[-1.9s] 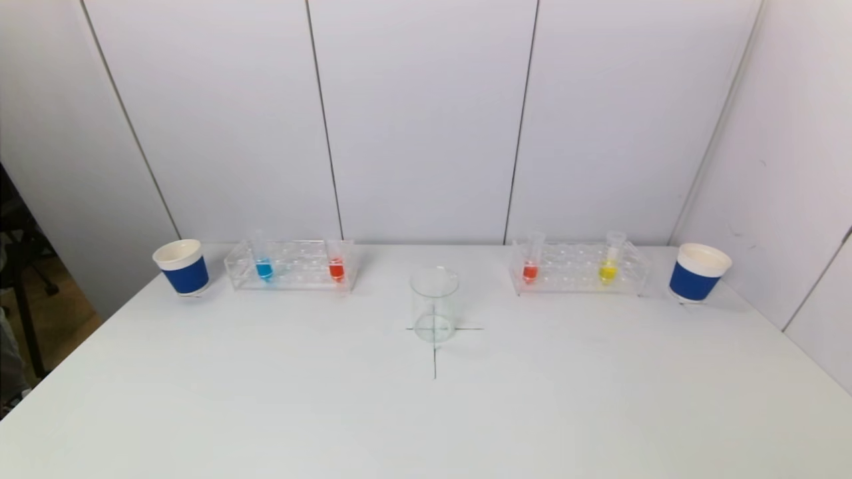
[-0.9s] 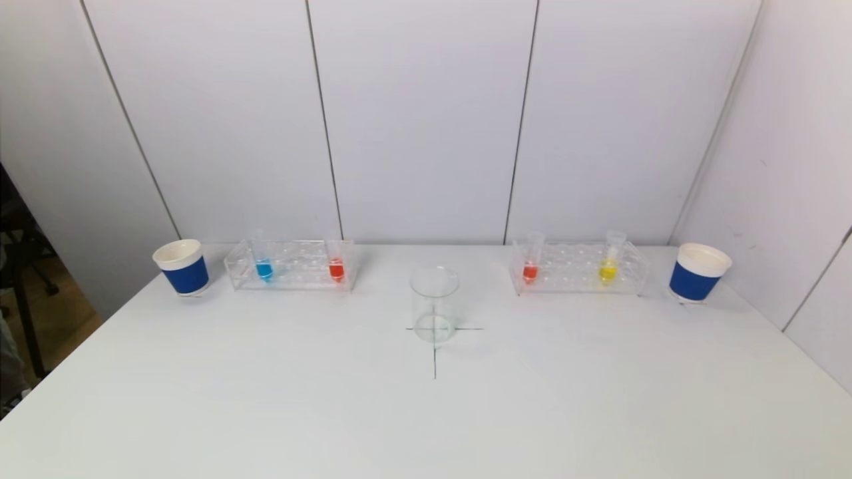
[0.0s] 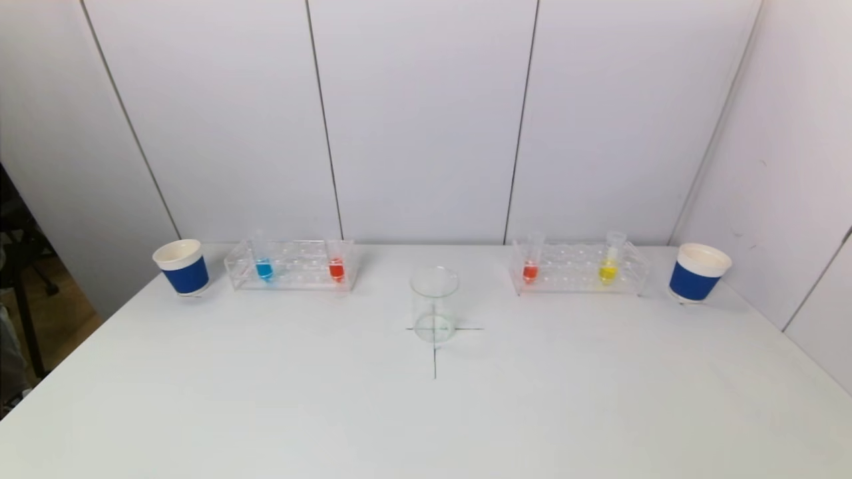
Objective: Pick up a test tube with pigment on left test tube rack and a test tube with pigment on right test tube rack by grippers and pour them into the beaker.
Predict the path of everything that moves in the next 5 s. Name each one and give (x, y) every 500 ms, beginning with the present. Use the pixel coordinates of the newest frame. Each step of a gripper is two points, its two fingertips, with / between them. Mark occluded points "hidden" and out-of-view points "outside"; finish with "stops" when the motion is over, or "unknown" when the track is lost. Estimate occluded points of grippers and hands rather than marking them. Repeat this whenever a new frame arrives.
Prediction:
robot's right gripper: outside (844, 145)/outside (738, 167)/(817, 165) (683, 186)/(754, 185) (649, 208)/(713, 206) (629, 223)/(688, 221) (614, 238)/(670, 236) (604, 248)/(657, 247) (599, 250)/(651, 249) (596, 250)/(647, 249) (595, 245)/(646, 244)

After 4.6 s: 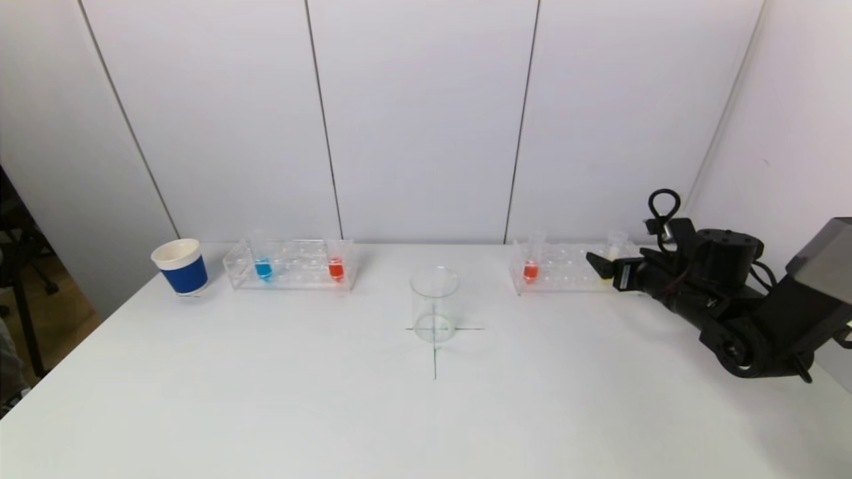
robot's right gripper: (596, 249)/(647, 248) (594, 244)/(645, 243) (594, 240)/(644, 239) (593, 236)/(643, 235) (591, 236)/(641, 235) (590, 237)/(640, 237) (590, 237)/(639, 237) (590, 238)/(639, 238) (599, 239)/(629, 239) (607, 240)/(620, 239) (607, 240)/(620, 239)

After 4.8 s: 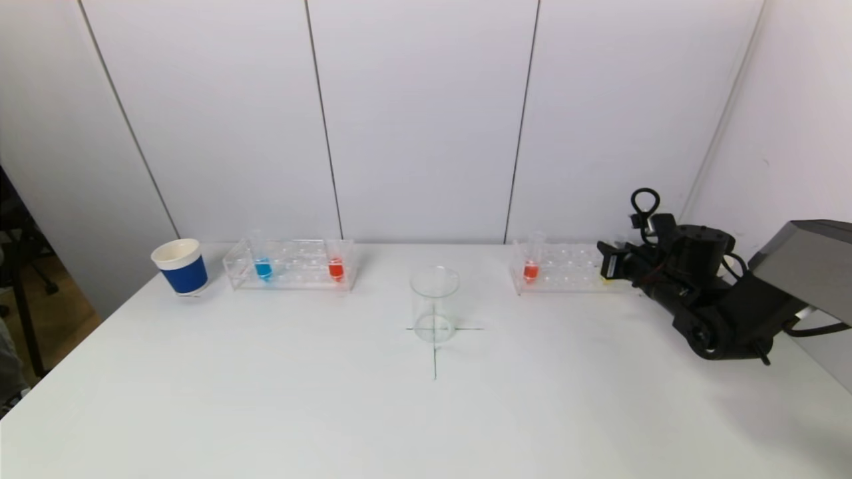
test tube of yellow pigment: (612, 258) (614, 256) (616, 247) (623, 233) (630, 219) (637, 189) (643, 157) (642, 126) (602, 108) (555, 113) (519, 137)
robot's right gripper: (607, 240)/(620, 240) (607, 238)/(620, 238) (612, 227)/(625, 227) (618, 214)/(631, 214) (625, 195)/(640, 195) (640, 162)/(655, 162) (653, 129)/(670, 128) (631, 97)/(649, 95) (591, 78)/(609, 73) (537, 87)/(555, 78) (488, 114)/(503, 101)

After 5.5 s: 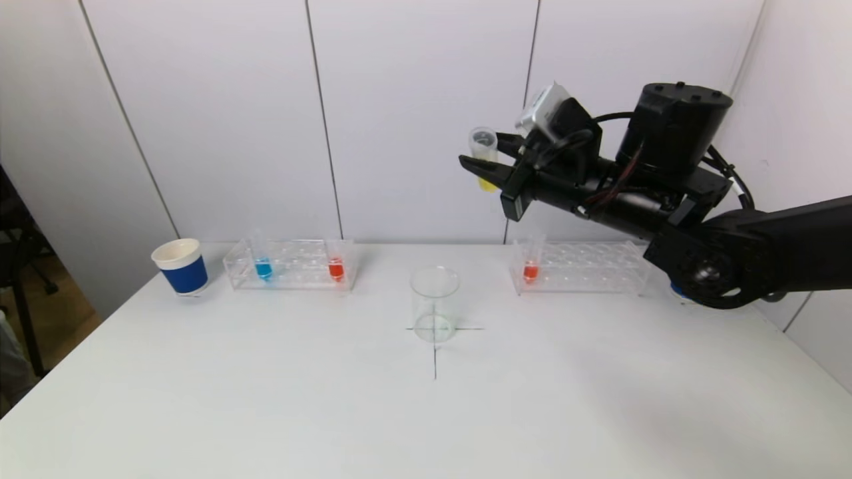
test tube of yellow pigment: (486, 158) (475, 180) (466, 200) (465, 210) (463, 220) (462, 225) stops
robot's right gripper: (467, 147)/(479, 131) (454, 172)/(464, 155) (442, 193)/(450, 175) (439, 205)/(445, 187) (438, 216)/(444, 198) (438, 227)/(442, 210) stops

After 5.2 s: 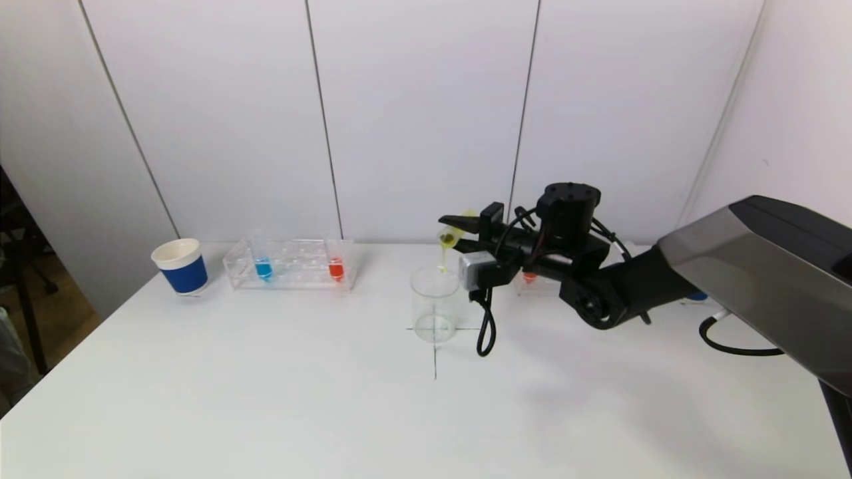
test tube of yellow pigment: (459, 229) (458, 229) (457, 229) (456, 227) (455, 226) (451, 226) (453, 226) (446, 215) (453, 199) (468, 179) (483, 160)
robot's right gripper: (443, 229)/(444, 215) (443, 229)/(443, 215) (444, 229)/(442, 216) (444, 229)/(441, 216) (445, 226)/(441, 214) (440, 227)/(436, 215) (439, 228)/(437, 215) (434, 213)/(436, 197) (421, 195)/(430, 180) (434, 170)/(448, 161) (469, 143)/(484, 138)

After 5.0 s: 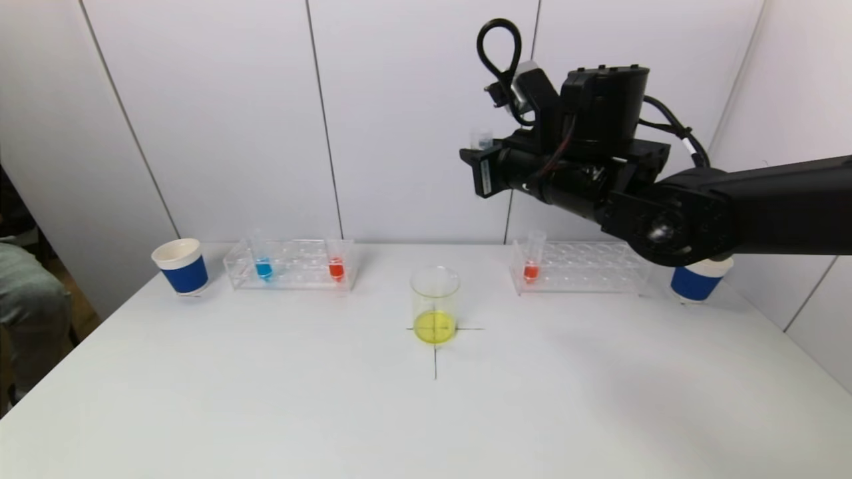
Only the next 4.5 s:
test tube of yellow pigment: (483, 160) (570, 141) (647, 127) (712, 121) (737, 142) (730, 174) (726, 199) (723, 222) (715, 239) (710, 247)
robot's right gripper: (469, 143)/(484, 138) (562, 113)/(578, 109) (638, 102)/(654, 99) (703, 96)/(720, 95) (728, 119)/(745, 118) (722, 149)/(738, 149) (716, 176)/(731, 176) (715, 199)/(730, 199) (707, 218)/(721, 218) (703, 225)/(717, 226)

